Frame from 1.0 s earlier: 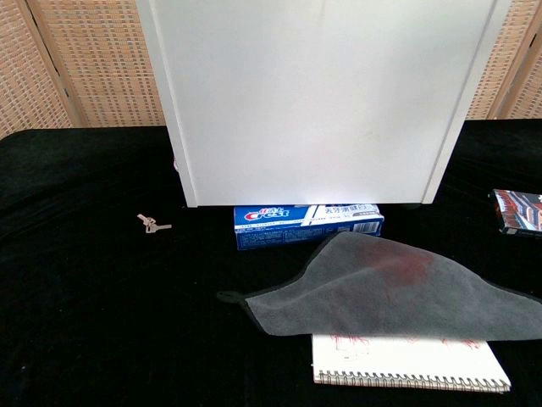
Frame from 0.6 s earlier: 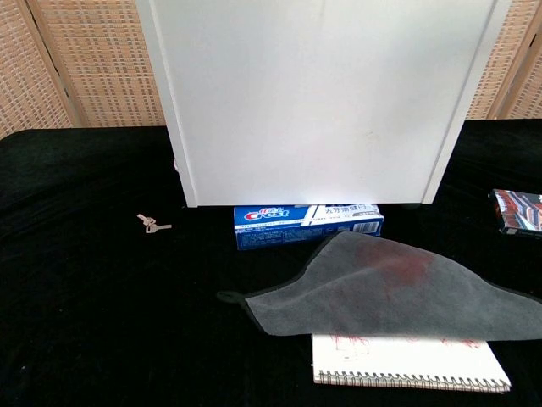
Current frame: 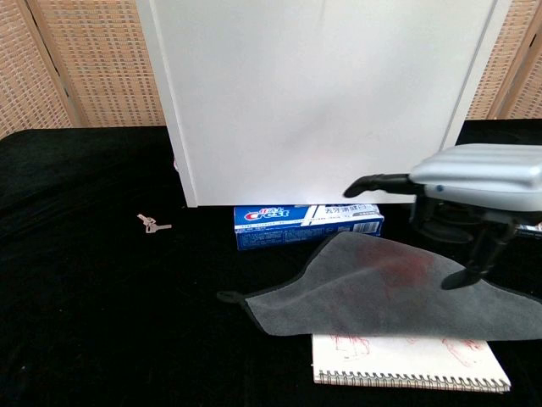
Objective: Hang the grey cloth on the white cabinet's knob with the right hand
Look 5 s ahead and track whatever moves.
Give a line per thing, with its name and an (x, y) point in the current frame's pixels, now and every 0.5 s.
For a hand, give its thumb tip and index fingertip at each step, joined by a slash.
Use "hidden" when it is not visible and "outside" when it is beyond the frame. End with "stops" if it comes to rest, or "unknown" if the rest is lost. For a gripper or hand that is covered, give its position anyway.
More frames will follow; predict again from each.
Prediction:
grey cloth with green underside: (389, 295) (389, 295) (389, 295) (395, 296) (403, 298) (386, 279) (365, 219) (386, 155) (421, 124) (434, 142) (436, 145)
five-fingered robot hand: (443, 286)/(346, 195) (368, 316)/(285, 246) (362, 343)/(285, 279) (348, 323)/(293, 269) (329, 297)/(297, 257) (327, 252)/(301, 213) (351, 164)/(336, 125) (391, 79)/(389, 47) (434, 23)/(431, 1) (449, 36)/(450, 4) (452, 42)/(453, 8)

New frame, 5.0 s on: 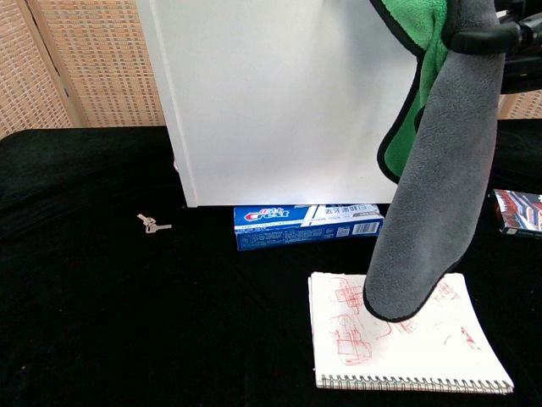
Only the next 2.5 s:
grey cloth with green underside: (436, 145) (430, 147) (431, 148) (438, 149) (343, 198) (319, 180)
five-fingered robot hand: (452, 42)/(453, 8) (444, 43)/(445, 9) (446, 50)/(446, 15) (453, 53)/(453, 19) (465, 92)/(425, 20) (524, 113)/(471, 6)

